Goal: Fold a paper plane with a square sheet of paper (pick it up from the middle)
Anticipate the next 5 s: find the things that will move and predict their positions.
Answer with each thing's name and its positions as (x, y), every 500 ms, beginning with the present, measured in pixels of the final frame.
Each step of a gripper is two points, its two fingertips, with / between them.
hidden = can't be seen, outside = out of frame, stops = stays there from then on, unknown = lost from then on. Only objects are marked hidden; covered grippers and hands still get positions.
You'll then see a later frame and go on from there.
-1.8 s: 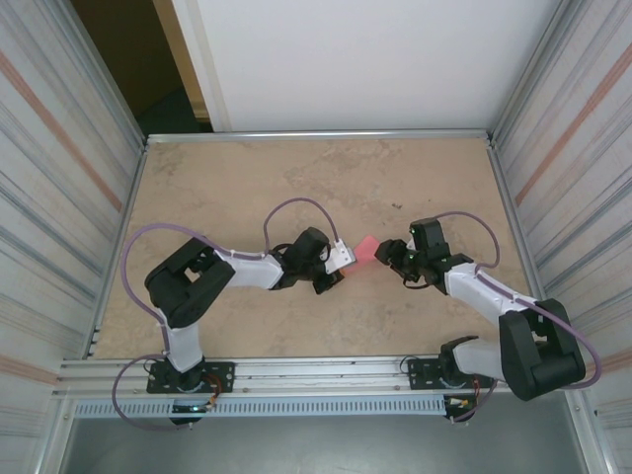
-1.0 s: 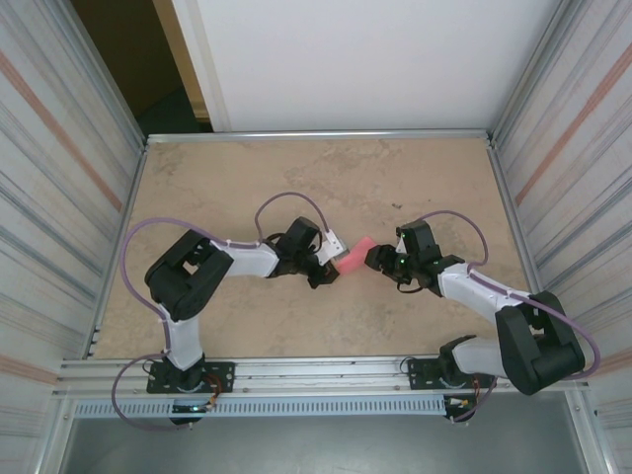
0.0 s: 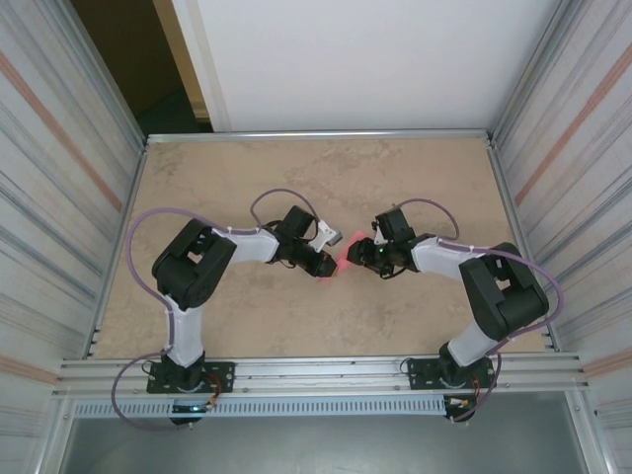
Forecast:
robot's right gripper: (349, 258)/(362, 263) (349, 258)/(362, 263) (349, 258)/(361, 263) (349, 259)/(362, 264) (348, 259)/(362, 264) (348, 259)/(362, 265) (348, 257)/(362, 263) (335, 251)/(342, 253) stops

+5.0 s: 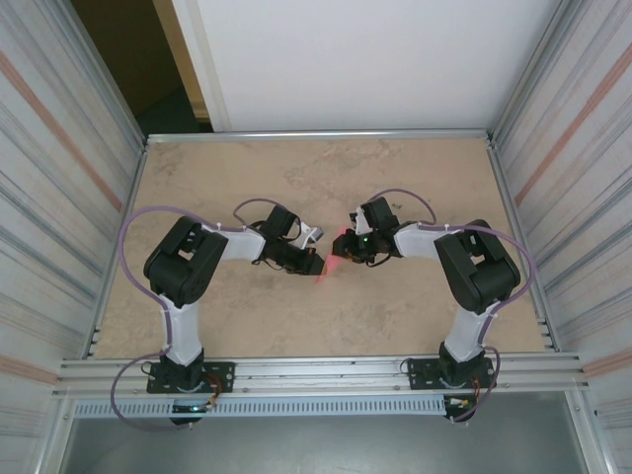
robot's left gripper: (325, 273)/(326, 273) (325, 273)/(326, 273) (320, 269)/(324, 269) (328, 264)/(329, 264) (333, 268)/(333, 268) (331, 271)/(332, 271) (329, 273)/(330, 274) (325, 277)/(326, 277) (323, 281)/(323, 281) (315, 289)/(315, 289) (319, 274)/(320, 274)

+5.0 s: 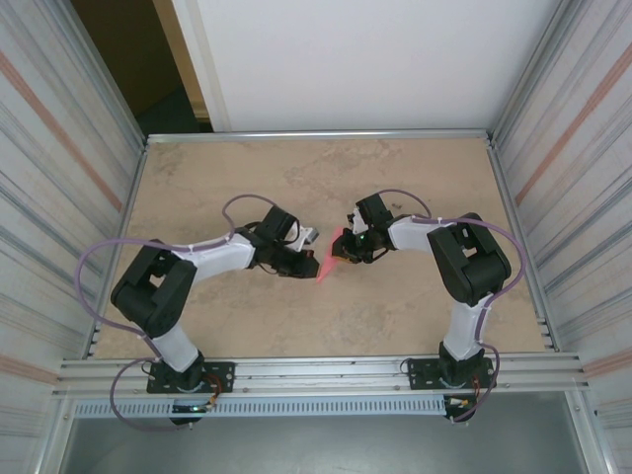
robot's left gripper: (319, 275)/(319, 275) (327, 270)/(327, 270) (324, 271)/(325, 271) (324, 271)/(325, 271) (324, 271)/(325, 271) (327, 268)/(327, 268) (333, 258)/(333, 258) stops
robot's right gripper: (333, 254)/(336, 256) (333, 254)/(336, 256) (333, 254)/(336, 255) (339, 240)/(342, 242) (345, 239)/(348, 241) (344, 239)/(348, 240) (344, 239)/(348, 240) (341, 238)/(343, 238) (342, 245)/(343, 245) (366, 221)/(367, 221) (345, 233)/(345, 234)

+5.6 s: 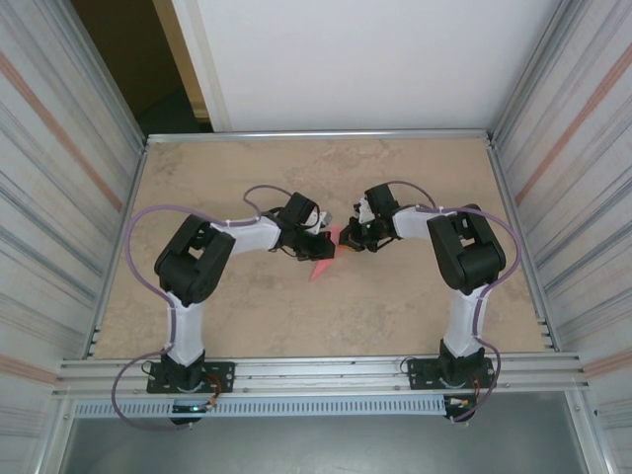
pink folded paper: (334, 246) (333, 246) (332, 246) (332, 246) (334, 248) (333, 249) (333, 250) (331, 251) (330, 246) (306, 244) (311, 252)
robot's left gripper: (334, 256)/(335, 256) (335, 258)/(336, 258) (323, 272)/(324, 272) (309, 285)/(311, 285) (272, 248)/(292, 244) (253, 251)/(280, 242) (253, 252)/(280, 243) (255, 251)/(282, 242) (250, 247)/(275, 235) (245, 252)/(267, 236) (268, 259)/(285, 248)
robot's right gripper: (339, 244)/(339, 244) (338, 244)/(339, 244) (338, 245)/(338, 245) (336, 244)/(338, 245) (334, 231)/(352, 236) (326, 238)/(346, 244) (332, 245)/(349, 251) (346, 250)/(351, 253) (338, 238)/(338, 238) (308, 234)/(308, 234) (324, 246)/(324, 246)

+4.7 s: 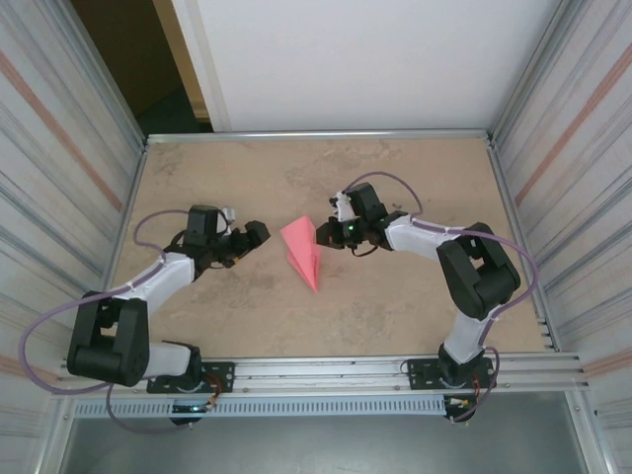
pink folded paper: (303, 249) (317, 254) (319, 252) (321, 250) (319, 250) (317, 254) stops
robot's left gripper: (248, 250)/(269, 235) (281, 265)/(294, 256) (302, 257)/(308, 253) (303, 253)/(304, 253) stops
robot's right gripper: (314, 240)/(314, 240) (329, 246)/(329, 246) (331, 247)/(331, 247) (338, 248)/(339, 248) (341, 246)/(342, 246) (334, 248)/(344, 252) (323, 262)/(334, 264) (324, 258)/(336, 260) (322, 258)/(334, 259) (313, 269)/(326, 269) (309, 273)/(328, 271)

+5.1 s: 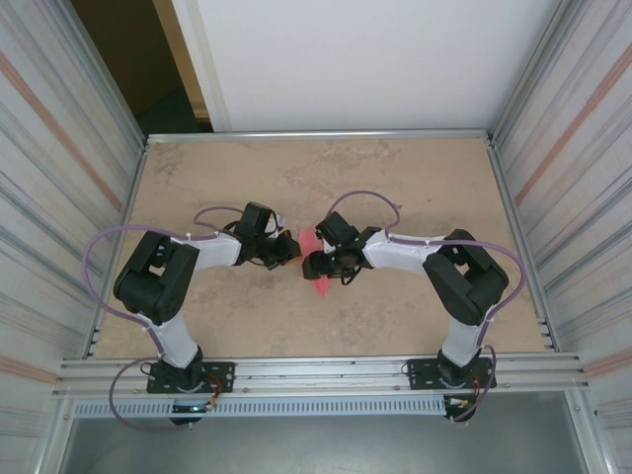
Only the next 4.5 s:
pink folded paper: (317, 255) (317, 255) (322, 252) (337, 232) (340, 222) (338, 221) (339, 218) stops
robot's left gripper: (302, 255)/(302, 255) (302, 255)/(303, 255) (284, 251)/(294, 244) (258, 252)/(281, 240) (253, 254)/(279, 241) (253, 254)/(279, 242) (253, 255)/(279, 243) (252, 246)/(279, 233) (211, 219)/(239, 204) (177, 237)/(210, 228)
robot's right gripper: (308, 273)/(328, 271) (315, 270)/(326, 269) (323, 268)/(327, 267) (345, 240)/(345, 240) (341, 236)/(350, 236) (338, 236)/(351, 235) (337, 232)/(350, 231) (338, 228)/(354, 227) (379, 195)/(413, 200) (458, 225)/(490, 243)

